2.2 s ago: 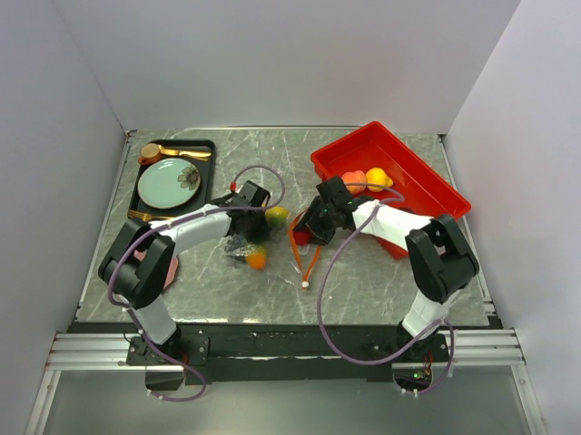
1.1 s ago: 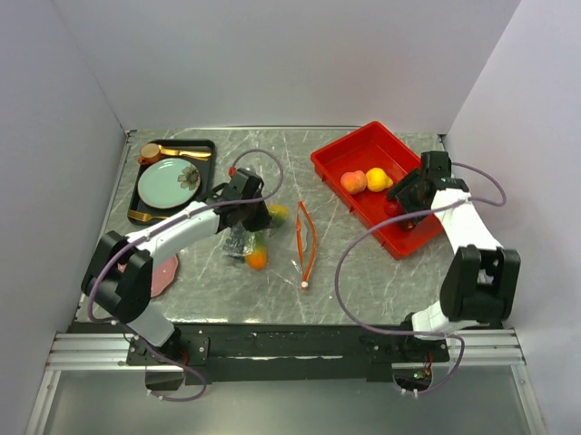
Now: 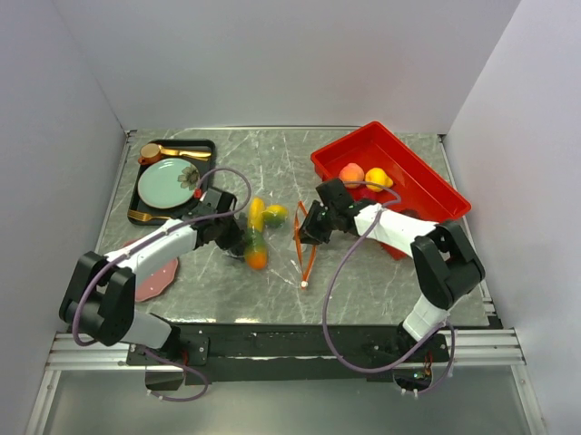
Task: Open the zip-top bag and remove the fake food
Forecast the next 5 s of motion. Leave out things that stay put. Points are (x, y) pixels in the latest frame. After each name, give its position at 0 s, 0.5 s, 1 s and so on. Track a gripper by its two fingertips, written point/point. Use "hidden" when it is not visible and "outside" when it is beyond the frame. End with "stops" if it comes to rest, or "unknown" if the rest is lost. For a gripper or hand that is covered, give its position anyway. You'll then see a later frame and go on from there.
orange and green fake mango: (255, 253) (259, 254) (263, 255) (263, 253) (264, 254) (265, 257) (271, 257) (296, 249) (348, 227) (390, 214) (380, 210)
robot's left gripper: (244, 240)/(244, 240) (245, 246)/(245, 246) (247, 251)/(247, 251) (245, 248)/(245, 248) (250, 248)/(250, 248) (253, 254)/(253, 254) (252, 260)/(252, 260) (251, 261)/(251, 261) (250, 260)/(250, 260) (255, 246)/(255, 246) (253, 232)/(259, 229)
robot's right gripper: (295, 238)/(299, 241) (278, 248)/(282, 250) (266, 238)/(270, 241) (280, 250)/(285, 253) (275, 250)/(282, 253) (260, 253)/(275, 258) (265, 254)/(277, 258) (288, 247)/(302, 251) (345, 219)/(358, 227) (395, 209)/(406, 220) (390, 202)/(409, 220)

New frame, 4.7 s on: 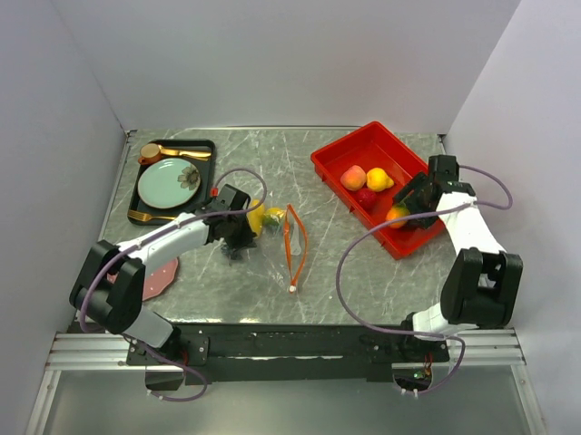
orange and green fake mango: (400, 212) (380, 210) (379, 208) (379, 208) (379, 208) (379, 208) (379, 208) (379, 208) hidden (380, 209) (381, 210)
round yellow-green fake citrus: (274, 218) (274, 218) (275, 219) (277, 223) (281, 231) (286, 233) (296, 235) (327, 224) (379, 201) (403, 189) (397, 172)
oblong yellow fake fruit: (255, 218) (256, 219) (255, 221) (255, 224) (254, 230) (254, 232) (247, 231) stops
robot's left gripper: (255, 245)/(255, 245) (253, 216)/(258, 213) (263, 203)/(264, 202) (268, 214)/(269, 214) (271, 231)/(271, 231) (272, 232)/(272, 232) (260, 229)/(260, 229) (260, 229)/(260, 229) (262, 227)/(262, 226) (254, 219)/(265, 212) (230, 228)/(233, 226)
robot's right gripper: (396, 204)/(412, 222) (361, 205)/(373, 214) (295, 235)/(300, 238) (281, 232)/(287, 240) (277, 224)/(289, 241) (279, 228)/(288, 238) (288, 234)/(299, 244) (308, 231)/(321, 240) (389, 192)/(400, 204) (395, 182)/(413, 200) (313, 222)/(317, 225)

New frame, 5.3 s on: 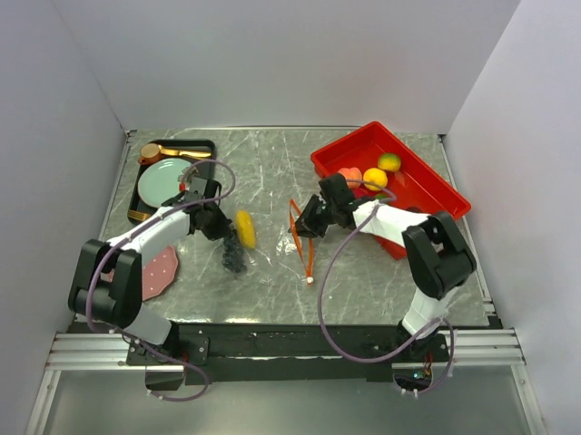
round yellow-green fake citrus: (389, 163) (384, 152) (380, 149) (377, 147) stops
oblong yellow fake fruit: (245, 229) (245, 229) (247, 231) (250, 232) (252, 234) (251, 234) (251, 233) (255, 233) (260, 233) stops
dark fake grapes: (233, 250) (233, 251) (236, 254) (238, 257) (240, 261) (241, 261) (240, 260) (242, 259) (245, 258) (242, 258) (239, 259)
robot's left gripper: (231, 232)/(231, 232) (234, 231)/(234, 231) (243, 238)/(243, 238) (247, 243)/(247, 243) (247, 244)/(247, 244) (234, 232)/(234, 232) (237, 231)/(237, 231) (247, 239)/(247, 239) (255, 240)/(255, 240) (246, 243)/(246, 243) (241, 244)/(241, 244)
robot's right gripper: (290, 231)/(292, 233) (274, 237)/(276, 240) (262, 238)/(266, 243) (261, 232)/(269, 238) (262, 227)/(270, 232) (263, 230)/(268, 233) (260, 232)/(265, 235) (254, 235)/(266, 239) (255, 234)/(271, 238) (259, 235)/(272, 238) (266, 239)/(284, 243)

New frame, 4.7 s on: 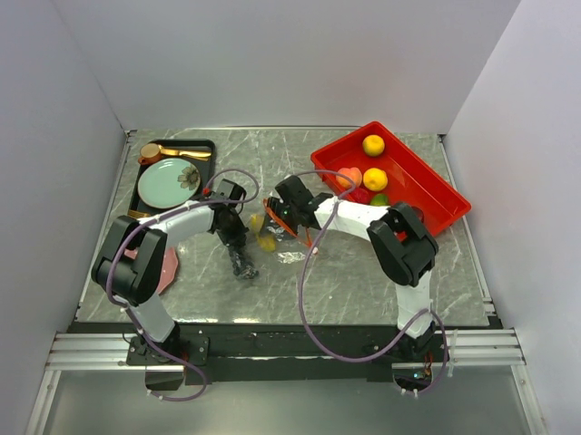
clear zip-top bag with orange zipper: (263, 237) (263, 238) (261, 239) (259, 239) (258, 239) (260, 239) (259, 240) (257, 241) (256, 242) (256, 246) (256, 249)
oblong yellow fake fruit: (261, 233) (261, 234) (259, 235) (257, 236) (256, 236) (254, 236) (254, 236) (256, 237) (255, 238) (259, 240) (267, 246)
robot's right gripper: (262, 235)/(275, 238) (266, 239)/(284, 242) (260, 228)/(272, 229) (256, 240)/(269, 240) (258, 242)/(265, 242) (271, 251)/(275, 251) (263, 241)/(271, 241) (254, 236)/(263, 236) (250, 241)/(266, 241) (257, 244)/(268, 244) (263, 247)/(274, 247)

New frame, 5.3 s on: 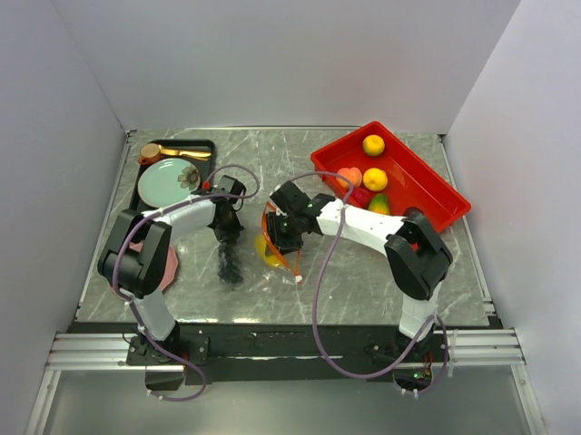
oblong yellow fake fruit: (270, 251) (278, 244) (313, 221) (367, 209) (401, 217) stops
dark fake grapes: (229, 261) (227, 259) (227, 259) (227, 259) (227, 259) (227, 259) (227, 259) (227, 259) (227, 259) (227, 256) (229, 249)
robot's left gripper: (234, 240)/(234, 240) (232, 238)/(232, 238) (232, 237)/(232, 237) (233, 237)/(233, 237) (231, 225)/(243, 220) (212, 254)/(222, 246) (213, 275)/(221, 268) (215, 283)/(222, 277) (215, 281)/(220, 276) (220, 272)/(220, 272) (228, 244)/(228, 244)
robot's right gripper: (268, 254)/(279, 253) (276, 246)/(287, 246) (295, 233)/(306, 234) (375, 200)/(385, 206) (389, 192)/(410, 208) (311, 215)/(317, 218) (285, 235)/(290, 237) (283, 241)/(287, 243) (283, 243)/(287, 245) (282, 244)/(286, 246) (281, 251)/(286, 253)

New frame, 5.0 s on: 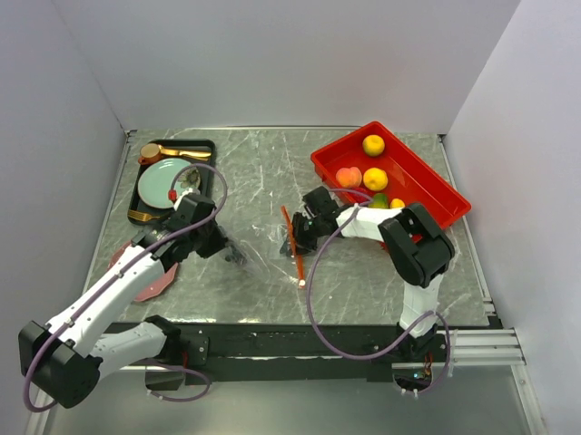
dark fake grapes: (230, 248) (232, 250) (238, 247) (238, 259) stops
robot's left gripper: (228, 243)/(228, 243) (228, 241)/(228, 241) (220, 244)/(220, 244) (215, 266)/(227, 258) (226, 246)/(227, 245) (232, 262)/(232, 262) stops
robot's right gripper: (281, 252)/(285, 254) (278, 253)/(282, 255) (277, 252)/(281, 255) (277, 251)/(281, 253) (274, 247)/(277, 249) (263, 249)/(266, 250) (259, 255)/(264, 257) (256, 255)/(261, 259) (255, 253)/(259, 256) (254, 248)/(258, 251) (254, 246)/(257, 249)

